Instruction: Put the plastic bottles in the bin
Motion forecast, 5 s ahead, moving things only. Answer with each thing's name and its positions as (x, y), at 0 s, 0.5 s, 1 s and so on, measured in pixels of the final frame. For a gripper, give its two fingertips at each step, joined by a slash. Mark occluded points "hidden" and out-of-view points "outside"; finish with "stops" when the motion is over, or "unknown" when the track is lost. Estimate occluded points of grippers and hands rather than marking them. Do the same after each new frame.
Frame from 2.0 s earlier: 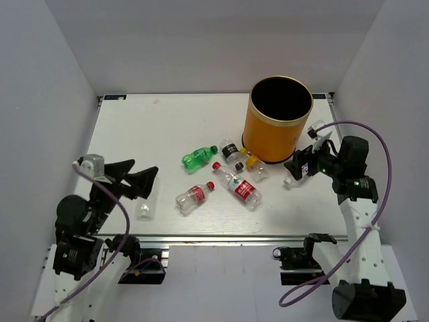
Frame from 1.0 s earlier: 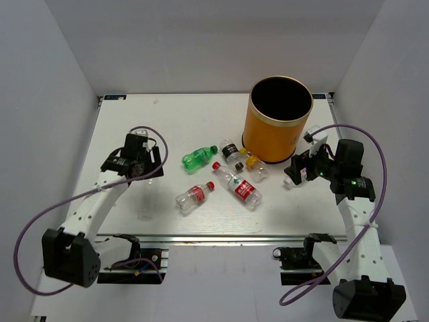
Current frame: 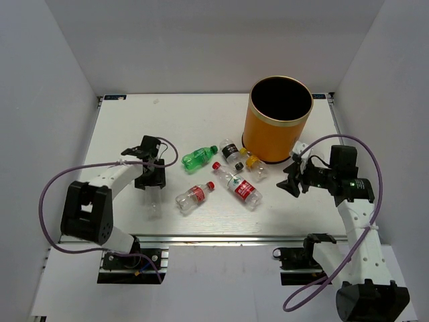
clear unlabeled bottle: (153, 194) (180, 137) (224, 89) (264, 88) (279, 93) hidden hidden hidden hidden hidden hidden
robot's left gripper: (146, 188)/(161, 187) (163, 134)/(178, 135) (216, 80)/(226, 83) (264, 77)/(275, 81) (273, 87)/(289, 90) (243, 81)/(264, 86) (185, 146)/(207, 155) (176, 154)/(197, 166) stops
robot's right gripper: (276, 184)/(283, 171) (248, 200)/(244, 178) (244, 204)/(244, 201) (255, 204)/(255, 203) (257, 211)/(259, 195) (267, 196)/(275, 176) (289, 183)/(305, 167) (315, 169)/(320, 151) (314, 179)/(313, 160) (309, 176)/(309, 156) (307, 174)/(307, 154)

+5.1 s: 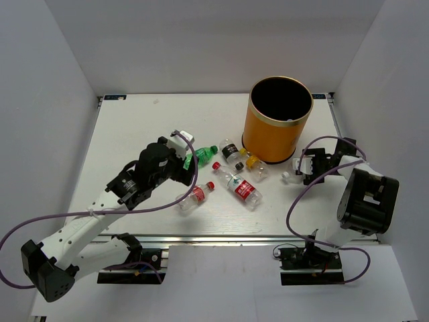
blue-label bottle with white cap: (305, 169) (301, 176) (296, 172) (293, 139) (292, 92) (281, 78) (274, 108) (276, 118) (278, 110) (278, 110) hidden
small red-label cola bottle: (194, 197) (194, 197) (194, 197) (194, 197) (194, 197) (194, 197) (194, 197) (194, 196) (211, 171) (248, 121) (281, 86)
robot's left gripper: (176, 156)/(196, 168) (177, 156)/(197, 168) (180, 159)/(199, 171) (183, 170)/(201, 183) (184, 176)/(201, 189) (181, 180)/(198, 192) (181, 185)/(198, 197) (187, 195)/(198, 204) (201, 182)/(211, 191) (241, 115)/(253, 124) (273, 90)/(285, 96)
robot's right gripper: (307, 175)/(307, 155) (306, 186)/(304, 169) (302, 189)/(300, 173) (289, 160)/(292, 140) (288, 92)/(298, 75) (273, 84)/(283, 75) (273, 98)/(286, 86) (285, 125)/(289, 121) (280, 158)/(280, 158) (279, 168)/(279, 167) (278, 169)/(279, 167)

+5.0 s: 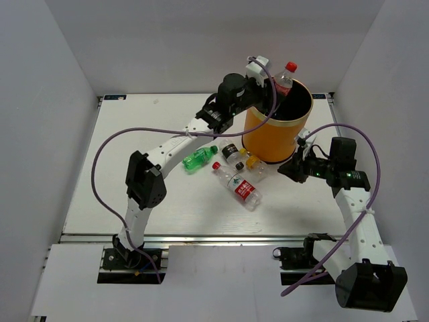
small red-label cola bottle: (281, 86) (281, 114) (283, 116) (284, 118) (284, 119) hidden hidden hidden hidden hidden hidden
tall red-label bottle: (239, 186) (239, 186) (239, 185) (239, 184) (240, 170) (245, 127) (266, 88) (279, 103) (282, 111) stops
green bottle: (199, 158) (199, 158) (199, 158) (199, 158) (199, 158) (199, 158) (199, 158) (200, 159) (200, 160) (216, 138) (258, 79)
robot's left gripper: (273, 90)/(285, 96) (265, 87)/(285, 95) (190, 122)/(213, 133) (177, 152)/(198, 163) (174, 155)/(195, 167) (179, 156)/(198, 169) (185, 153)/(202, 167) (189, 151)/(204, 164) (191, 154)/(203, 164) (201, 147)/(210, 154) (248, 84)/(258, 92)
robot's right gripper: (278, 169)/(279, 167) (271, 175)/(277, 166) (244, 191)/(253, 176) (236, 194)/(246, 180) (237, 195)/(241, 186) (244, 136)/(252, 125) (261, 78)/(275, 69) (267, 107)/(286, 96) (272, 132)/(290, 117) (277, 158)/(280, 155) (277, 174)/(282, 169)

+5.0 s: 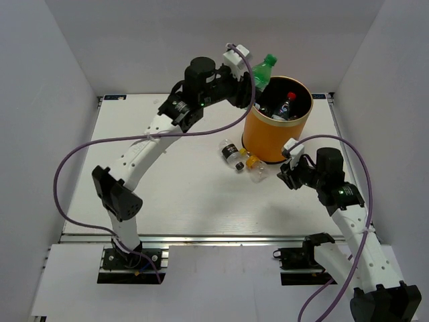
green bottle: (260, 76) (278, 84) (283, 116) (282, 119) (282, 119) (282, 119) (282, 119) hidden hidden hidden (282, 119)
yellow-cap bottle: (255, 165) (255, 165) (255, 165) (255, 165) (255, 165) (254, 161) (257, 139) (268, 102) (270, 101) stops
black-label bottle: (231, 154) (231, 154) (231, 154) (231, 154) (230, 154) (224, 158) (211, 166) (202, 168) (201, 167) (208, 155) (238, 110)
robot's left gripper: (251, 84)/(260, 92) (271, 91)/(283, 99) (243, 88)/(264, 96) (187, 142)/(209, 148) (191, 146)/(212, 153) (198, 159)/(219, 160) (198, 164)/(218, 158) (190, 175)/(210, 169) (189, 182)/(208, 178) (194, 173)/(207, 172) (231, 120)/(245, 123)
robot's right gripper: (277, 174)/(282, 169) (275, 178)/(285, 167) (269, 184)/(280, 169) (255, 180)/(266, 164) (255, 175)/(267, 161) (254, 179)/(263, 167) (259, 158)/(270, 143) (269, 105)/(287, 93) (269, 111)/(289, 98) (280, 132)/(292, 122) (277, 176)/(277, 176)

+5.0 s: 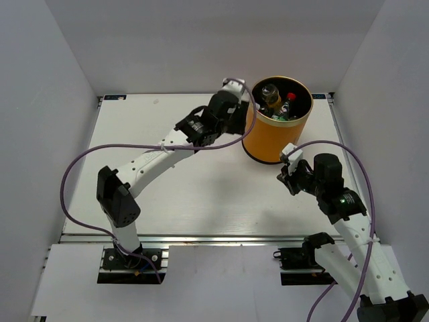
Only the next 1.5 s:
black-label bottle: (239, 107) (269, 78) (278, 88) (287, 96)
robot's left gripper: (231, 120)/(245, 123) (264, 84)/(277, 90) (266, 90)/(288, 97) (217, 108)/(240, 122)
robot's right gripper: (277, 176)/(277, 176) (271, 188)/(271, 188) (267, 196)/(274, 183) (267, 190)/(281, 173)

